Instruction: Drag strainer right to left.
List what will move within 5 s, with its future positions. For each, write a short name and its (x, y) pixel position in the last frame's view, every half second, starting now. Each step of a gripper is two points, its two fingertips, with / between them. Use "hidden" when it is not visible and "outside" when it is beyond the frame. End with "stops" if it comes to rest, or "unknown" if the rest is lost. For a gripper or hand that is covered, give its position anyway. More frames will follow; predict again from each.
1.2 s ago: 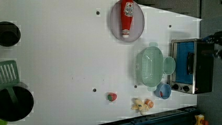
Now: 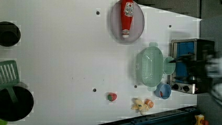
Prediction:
green oval strainer: (149, 67) (149, 67) (149, 67) (147, 67) (139, 69) (127, 67) (115, 66) (107, 68) (97, 69) (88, 69) (82, 70)
black robot gripper: (169, 62)/(174, 79) (147, 67)/(151, 81) (143, 61)/(144, 75) (139, 61)/(140, 75) (130, 63)/(131, 78) (117, 61)/(119, 77) (104, 59)/(107, 76) (94, 62)/(97, 78) (83, 63)/(86, 79) (72, 63)/(75, 80) (76, 64)/(80, 81)

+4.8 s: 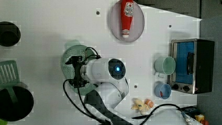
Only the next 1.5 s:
black robot gripper: (65, 64)/(68, 80) (96, 64)/(100, 82) (185, 37)/(189, 58) outside

